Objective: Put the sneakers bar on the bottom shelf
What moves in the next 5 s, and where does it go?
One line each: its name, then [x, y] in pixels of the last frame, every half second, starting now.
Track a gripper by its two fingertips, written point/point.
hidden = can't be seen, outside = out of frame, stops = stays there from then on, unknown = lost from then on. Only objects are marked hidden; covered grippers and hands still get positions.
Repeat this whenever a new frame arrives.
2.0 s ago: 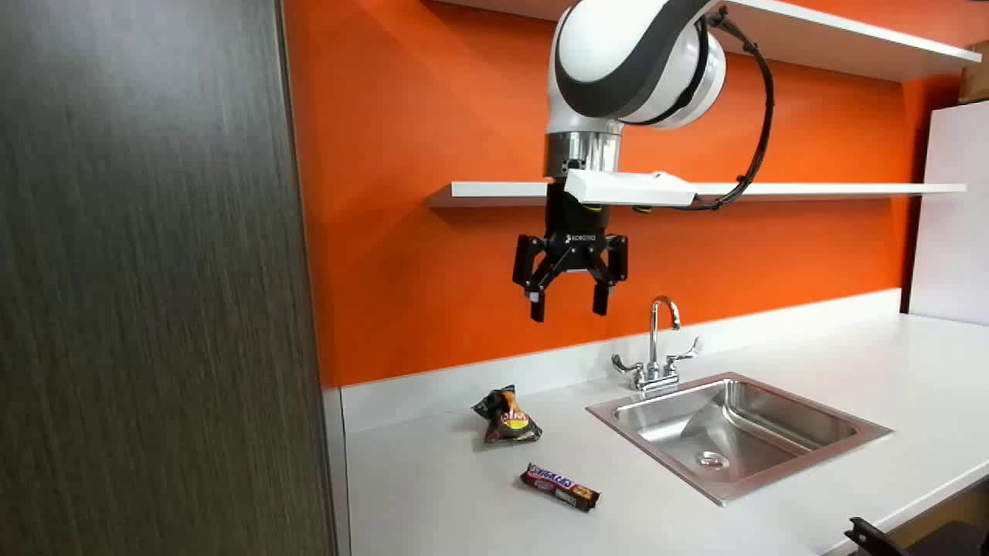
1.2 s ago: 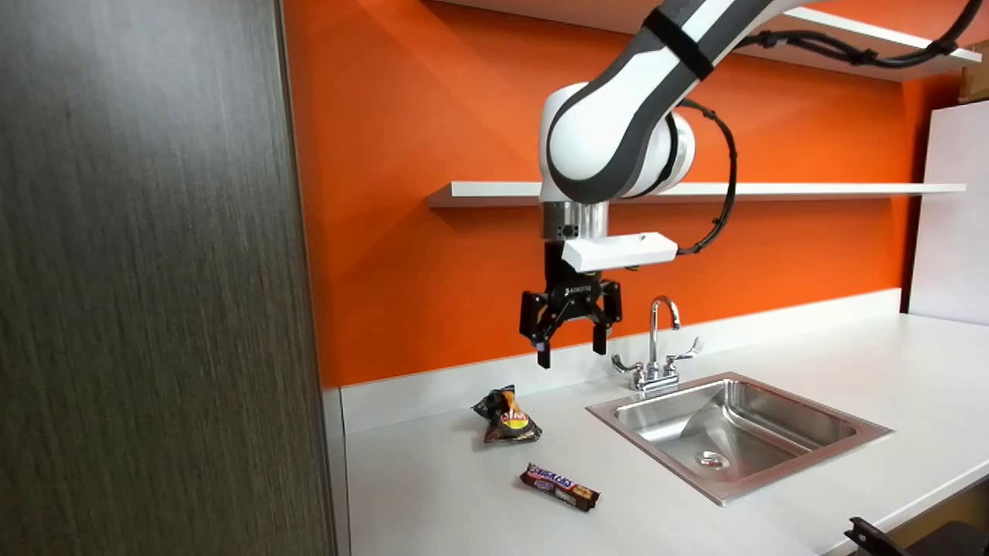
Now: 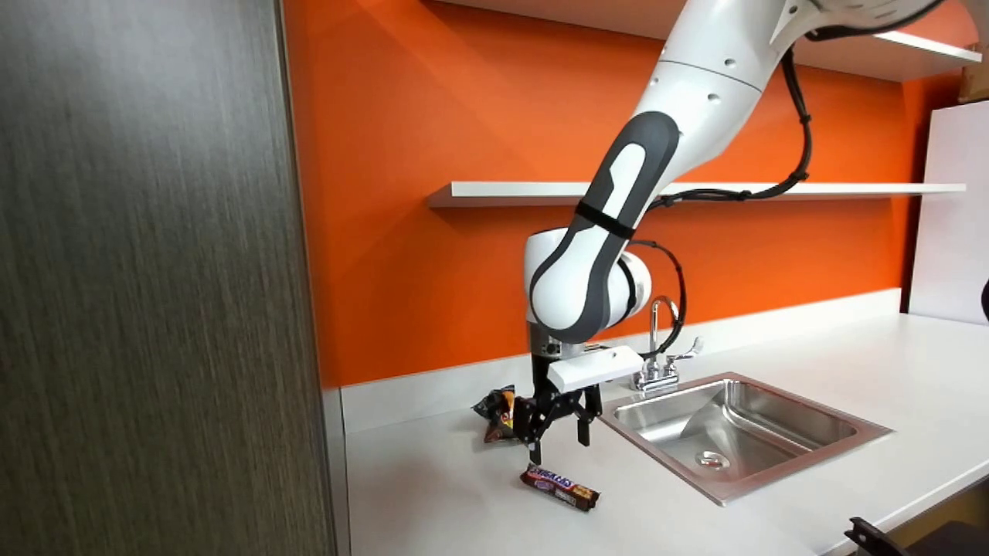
gripper: [581, 442]/[538, 461] [576, 451]/[534, 470] [574, 450]/[536, 472] [572, 454]/[543, 480] [568, 454]/[543, 482] [562, 458]/[539, 486] [566, 464]/[544, 492] [570, 470]/[547, 499] [571, 471]/[548, 500] [569, 481]/[553, 503] [564, 494]/[560, 500]

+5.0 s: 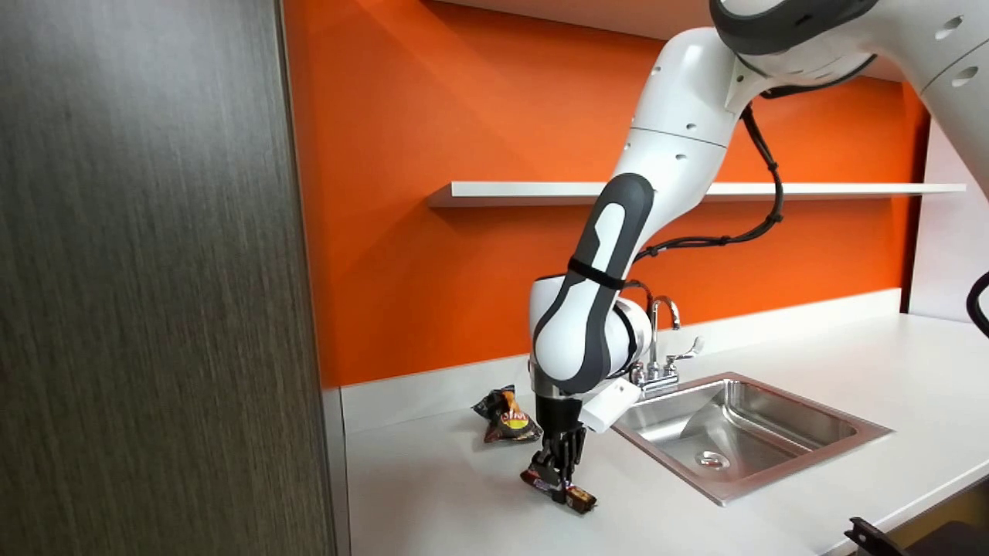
Snickers candy bar: [558, 488] [556, 482] [558, 442] [563, 379] [568, 316] [569, 255] [558, 203] [546, 172] [533, 170] [525, 171] [520, 174]
gripper: [564, 494]/[560, 500] [561, 489]/[558, 494] [562, 450]/[557, 454] [576, 402]/[569, 405] [578, 325]/[569, 326] [569, 255]/[560, 255] [557, 201]/[549, 201] [544, 165]/[537, 166] [533, 173]/[526, 174] [526, 175]/[519, 176] [521, 179]/[515, 180]

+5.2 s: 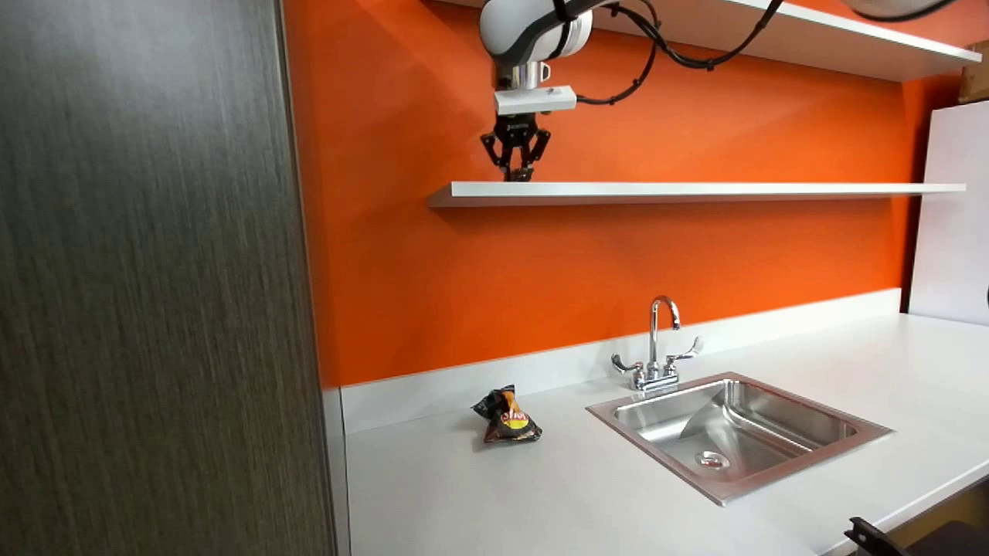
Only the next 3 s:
gripper: [523, 180]/[509, 183] [534, 169]/[498, 174] [541, 149]/[499, 154] [553, 153]/[504, 155] [594, 200]/[540, 202] [627, 250]/[574, 252] [660, 270]/[609, 271]

